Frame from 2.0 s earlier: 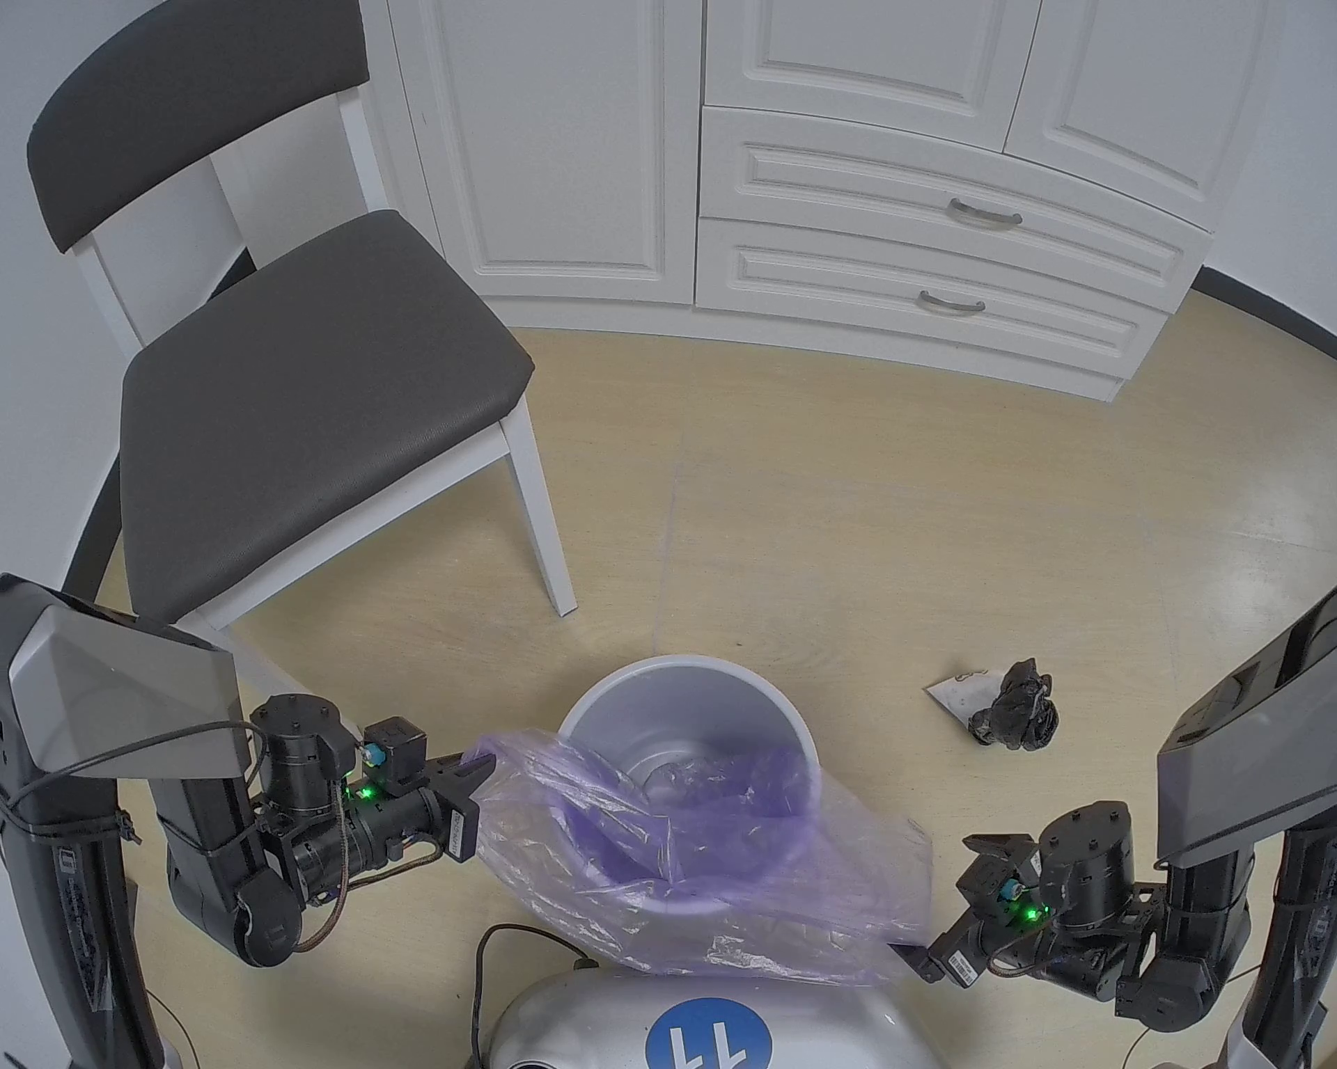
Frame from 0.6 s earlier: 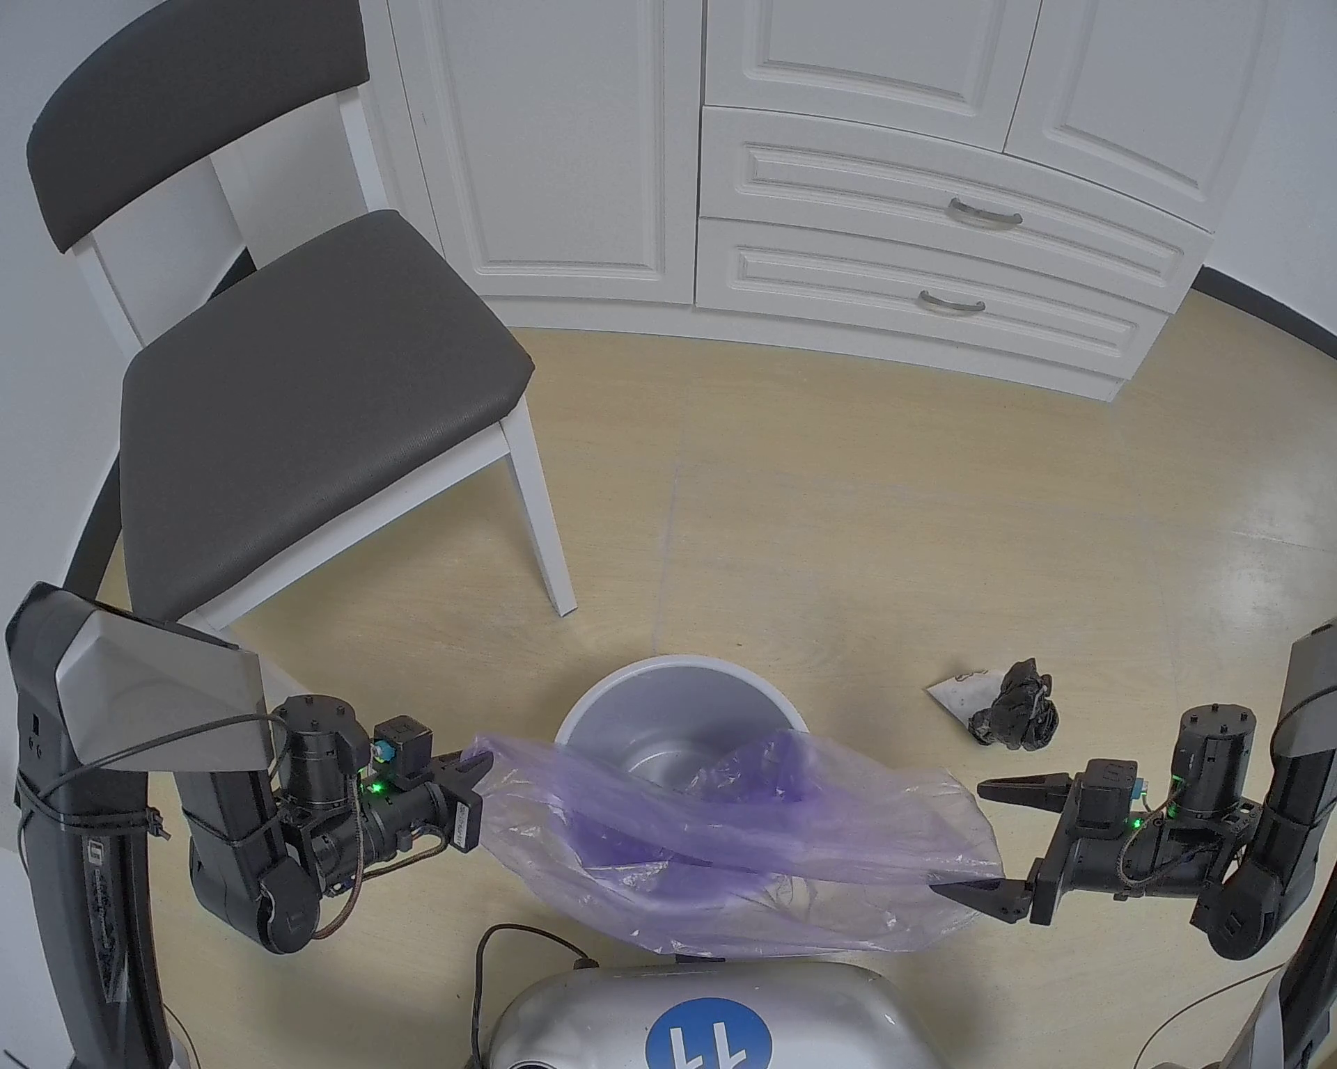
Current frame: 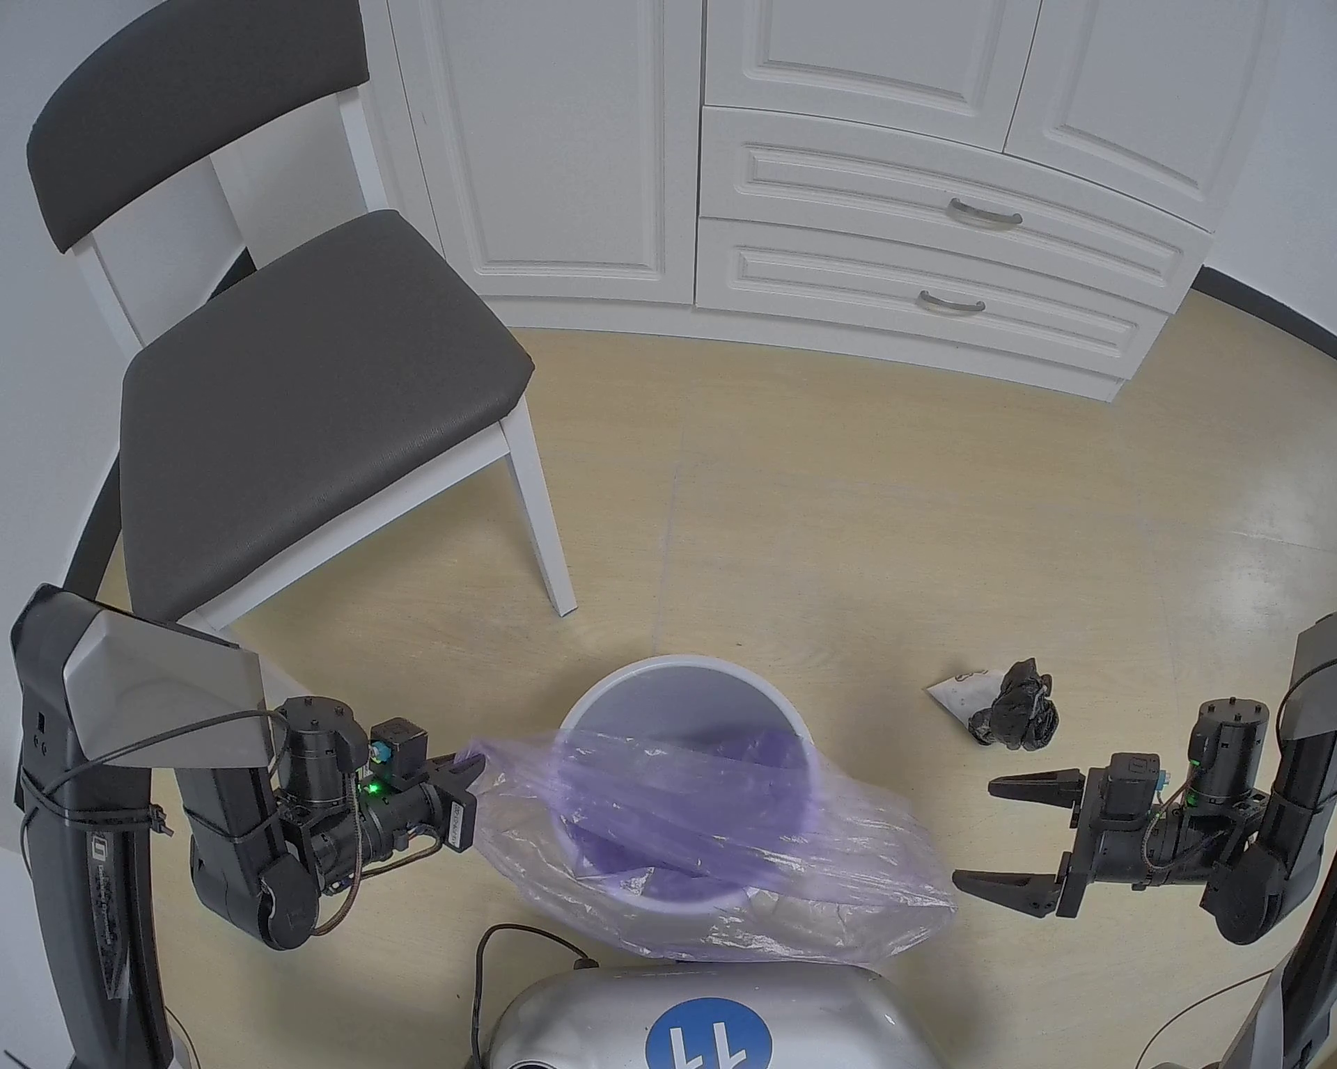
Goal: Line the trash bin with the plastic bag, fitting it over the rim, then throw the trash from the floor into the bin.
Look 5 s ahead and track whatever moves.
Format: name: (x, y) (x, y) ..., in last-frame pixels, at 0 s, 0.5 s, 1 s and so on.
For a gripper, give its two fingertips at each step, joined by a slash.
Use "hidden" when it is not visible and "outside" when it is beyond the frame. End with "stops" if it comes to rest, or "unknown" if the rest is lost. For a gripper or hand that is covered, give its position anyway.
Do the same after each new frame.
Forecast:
translucent purple plastic bag: (702, 839) (702, 839) (702, 836) (701, 838) (699, 840) (697, 841) (689, 829) (678, 794) (684, 755) stops
robot's left gripper: (475, 760)/(480, 762) (477, 753)/(482, 756) (474, 739)/(486, 745) (449, 725)/(532, 776) (421, 709)/(495, 770) (414, 693)/(489, 754) stops
robot's right gripper: (960, 884)/(993, 797) (932, 813)/(1003, 748) (827, 794)/(916, 728) (686, 812)/(779, 706) (683, 888)/(762, 782) (661, 891)/(734, 794) (692, 831)/(696, 826) (711, 645)/(716, 642) (748, 585)/(752, 582) (791, 571)/(796, 568) (738, 602)/(824, 557)

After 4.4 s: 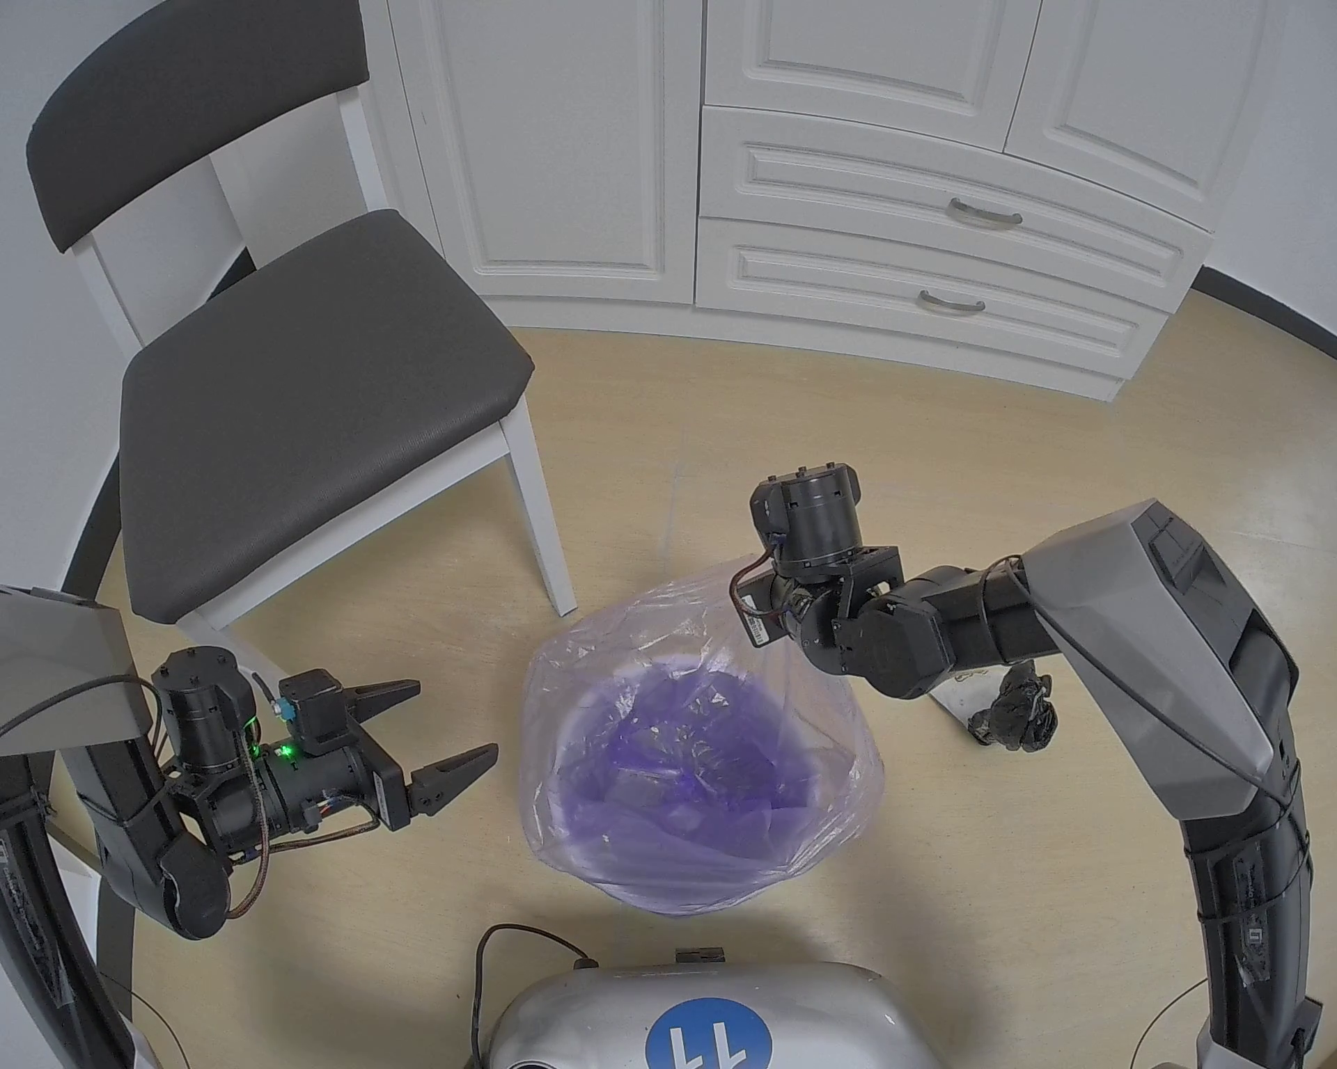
translucent purple plastic bag: (696, 752) (691, 756) (686, 760) (687, 771) (698, 793) stops
robot's left gripper: (416, 689)/(491, 748) (417, 690)/(492, 750) (418, 692)/(493, 753) (421, 698)/(495, 758) (426, 705)/(500, 766) (429, 702)/(513, 747) (451, 723)/(540, 749) (444, 675)/(537, 680) (447, 700)/(536, 705) (437, 695)/(526, 698) (431, 711)/(519, 716)
robot's right gripper: (785, 573)/(789, 571) (753, 583)/(809, 556) (769, 683)/(863, 608) (857, 790)/(943, 704) (894, 801)/(977, 729) (829, 747)/(932, 688) (827, 726)/(935, 684) (841, 744)/(941, 707) (833, 701)/(931, 677) (844, 673)/(938, 660) (857, 696)/(945, 683)

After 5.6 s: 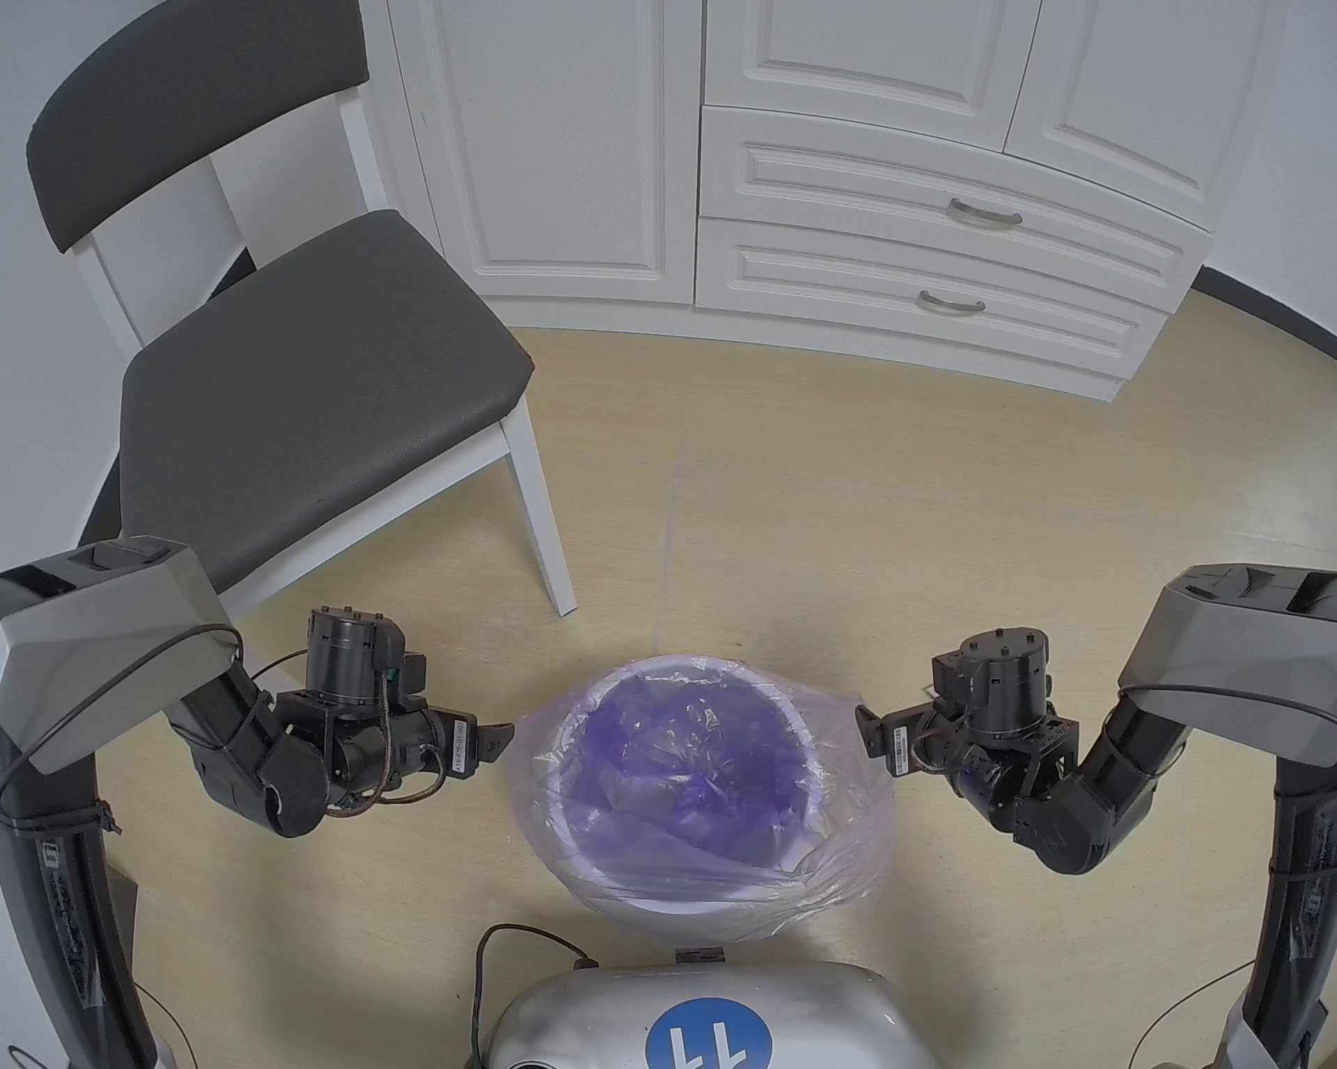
translucent purple plastic bag: (696, 791) (691, 795) (683, 802) (681, 802) (656, 783) (652, 783) stops
round white trash bin: (683, 785) (683, 785) (683, 785) (681, 783) (658, 770) stops
robot's left gripper: (417, 710)/(507, 729) (462, 741)/(557, 774) (495, 784)/(592, 825) (512, 805)/(608, 851) (508, 791)/(604, 836) (472, 778)/(566, 828) (432, 762)/(523, 810) (426, 768)/(515, 811) (434, 764)/(521, 799) (420, 749)/(508, 786) (405, 727)/(493, 760)
robot's right gripper: (866, 712)/(959, 685) (834, 798)/(928, 749) (821, 874)/(906, 812) (730, 914)/(821, 860) (648, 912)/(742, 865) (680, 939)/(770, 880) (737, 829)/(835, 778) (758, 761)/(858, 720) (783, 722)/(881, 692) (817, 729)/(908, 704) (785, 761)/(870, 745)

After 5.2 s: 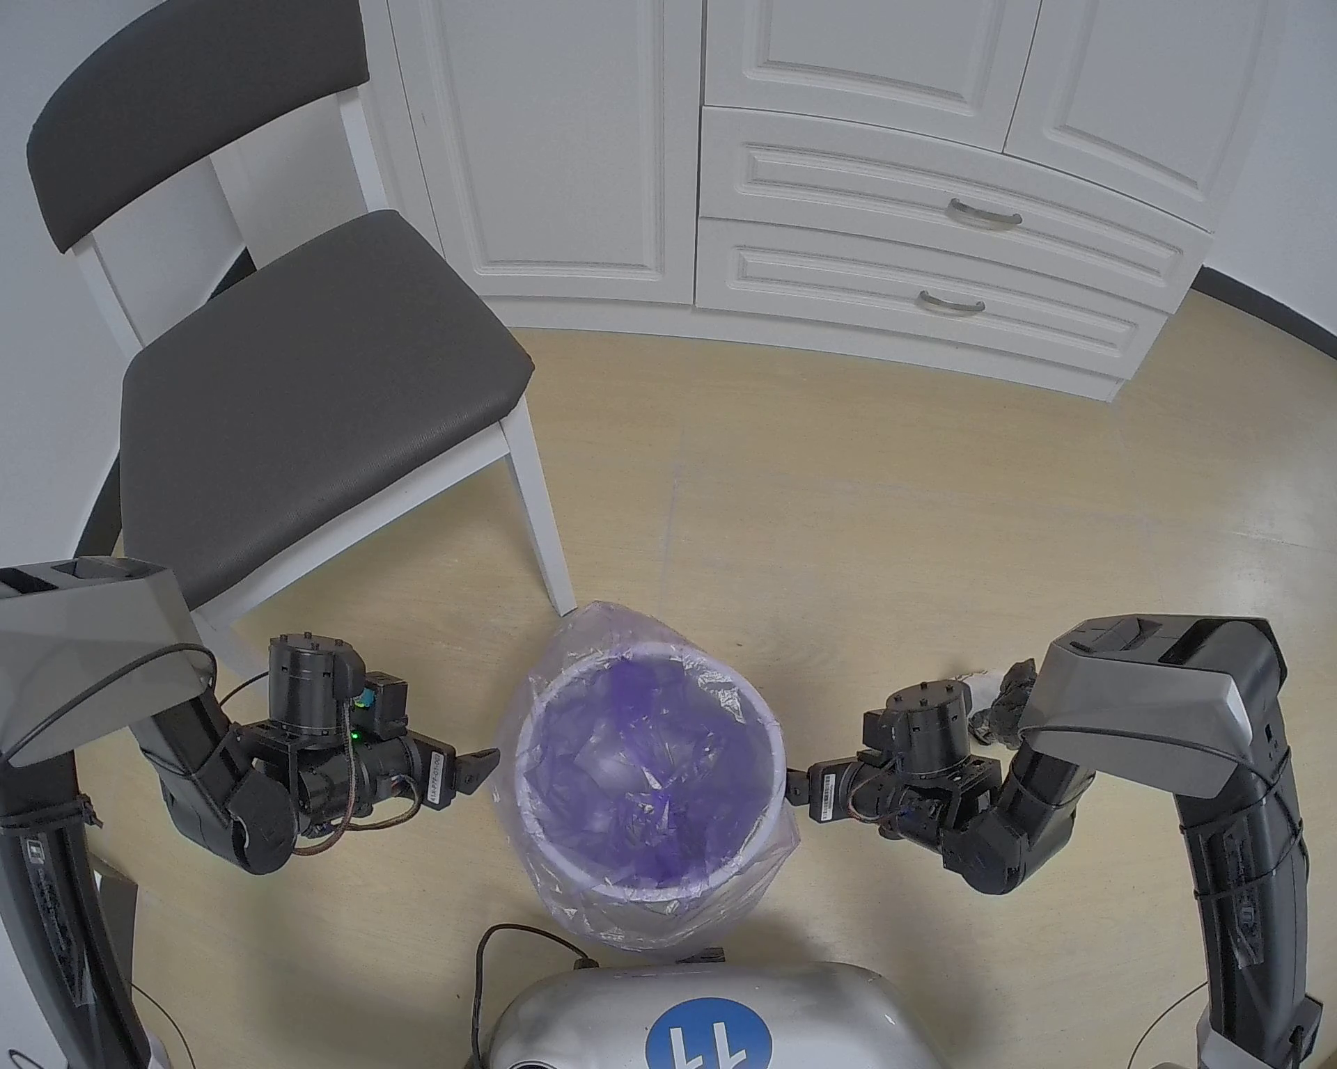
robot's left gripper: (404, 722)/(492, 754) (412, 723)/(498, 742) (445, 740)/(528, 756) (431, 752)/(515, 766) (423, 778)/(495, 830) (464, 788)/(536, 836) (479, 779)/(554, 819) (459, 741)/(533, 774) (436, 772)/(513, 808) (404, 755)/(484, 792) (362, 721)/(448, 759)
robot's right gripper: (777, 771)/(859, 758) (782, 788)/(864, 776) (787, 797)/(870, 781) (795, 792)/(879, 772) (797, 808)/(882, 780) (798, 805)/(884, 777) (798, 805)/(883, 777) (788, 816)/(873, 787) (774, 845)/(858, 812) (800, 758)/(889, 738) (790, 678)/(877, 684)

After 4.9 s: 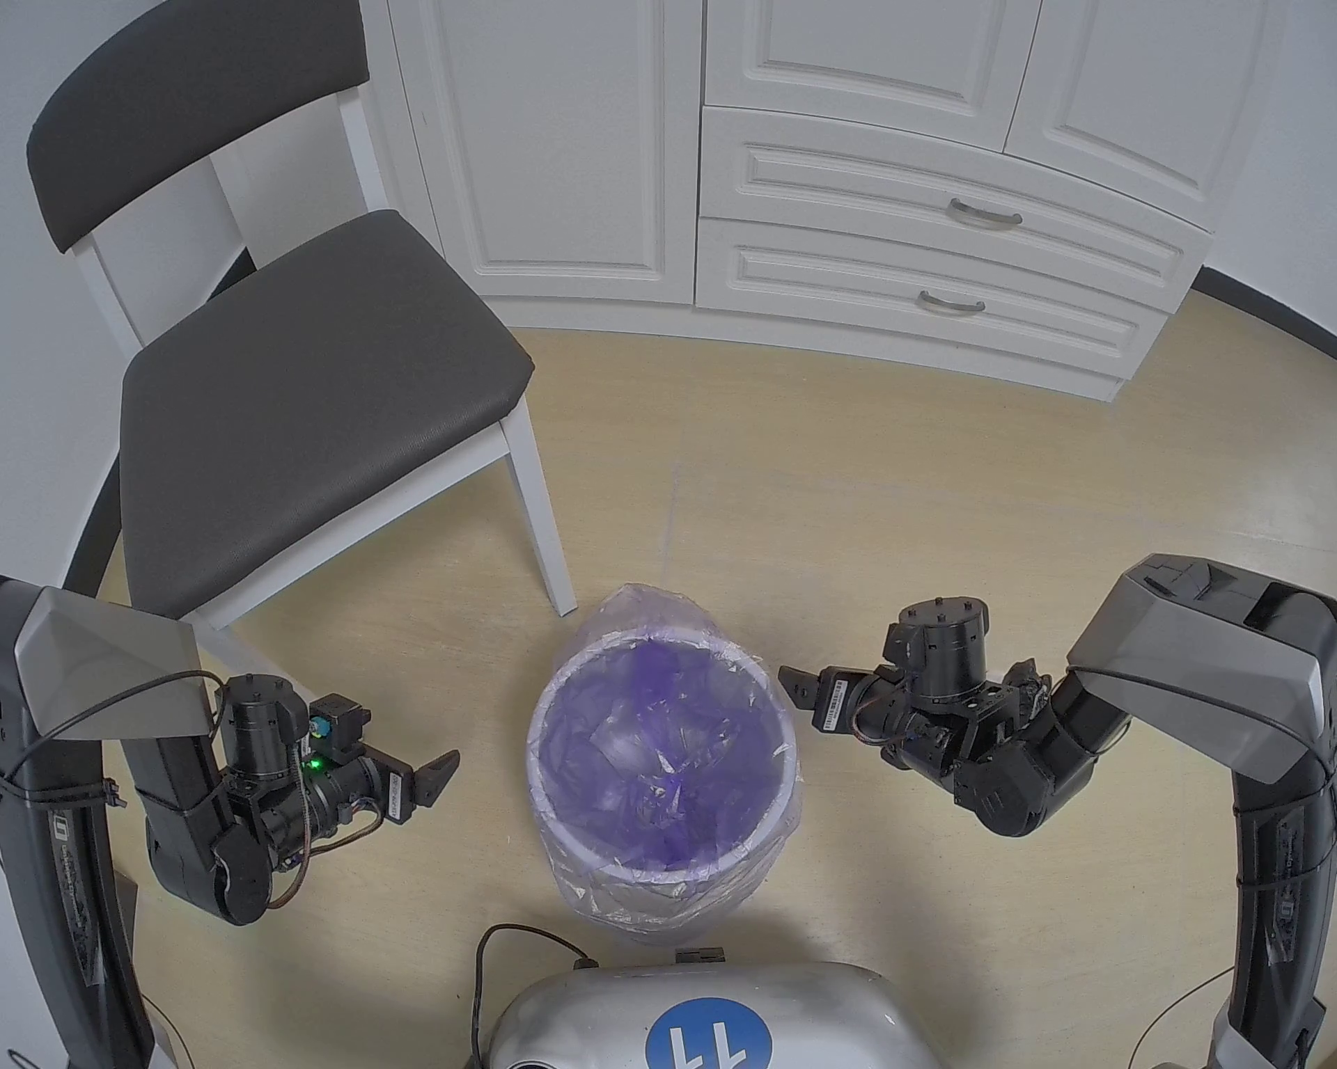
translucent purple plastic bag: (662, 760) (653, 769) (643, 777) stops
round white trash bin: (662, 758) (653, 767) (643, 777) stops
robot's left gripper: (367, 720)/(453, 757) (357, 723)/(443, 761) (363, 732)/(448, 770) (377, 752)/(461, 791) (405, 765)/(489, 798) (421, 774)/(503, 800) (449, 756)/(529, 781) (416, 758)/(497, 782) (365, 775)/(451, 804) (315, 751)/(409, 782) (245, 722)/(343, 750)
robot's right gripper: (789, 673)/(875, 682) (775, 703)/(860, 708) (761, 747)/(843, 752) (759, 769)/(840, 773) (785, 776)/(869, 767) (831, 731)/(918, 713) (891, 671)/(979, 651) (918, 666)/(1006, 640) (959, 668)/(1054, 611) (1037, 707)/(1127, 640) (1082, 663)/(1172, 630)

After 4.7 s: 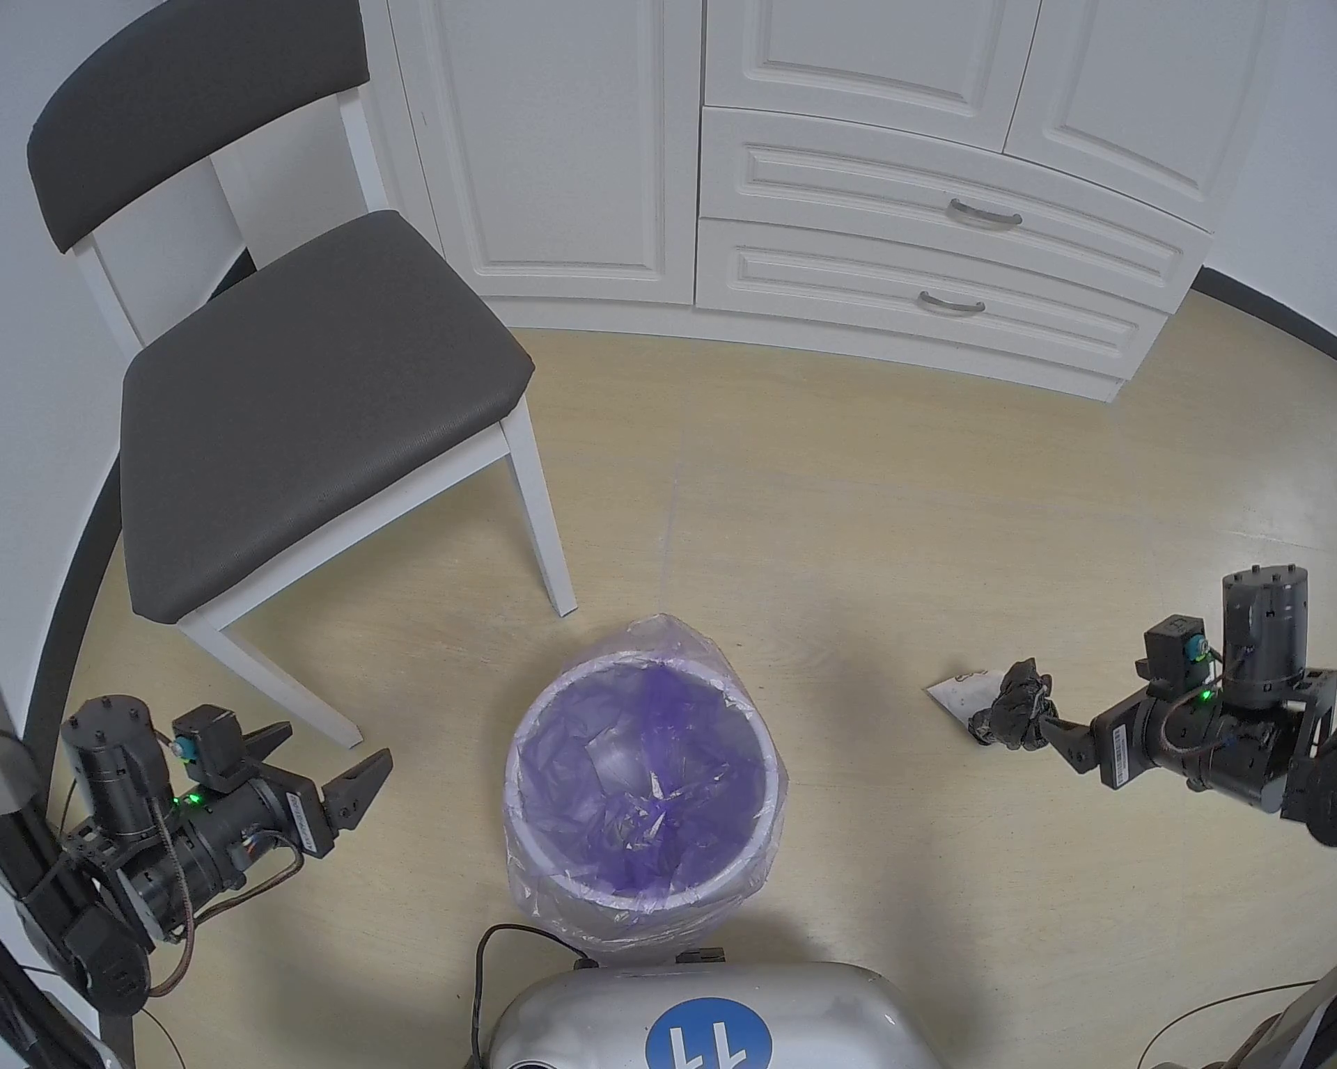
robot's left gripper: (287, 730)/(383, 755) (220, 719)/(318, 753) (207, 709)/(304, 747) (217, 720)/(316, 758) (238, 740)/(339, 784) (256, 760)/(359, 801) (217, 746)/(313, 761) (210, 740)/(306, 752) (203, 727)/(298, 736) (199, 716)/(295, 726) (221, 660)/(332, 700)
robot's right gripper: (1049, 720)/(1140, 667) (1097, 573)/(1187, 572) (1091, 518)/(1173, 539) (1057, 520)/(1138, 538) (955, 655)/(1038, 616) (899, 691)/(969, 612) (837, 815)/(875, 726) (745, 861)/(774, 770) (739, 812)/(742, 803) (746, 776)/(747, 772) (756, 750)/(758, 746)

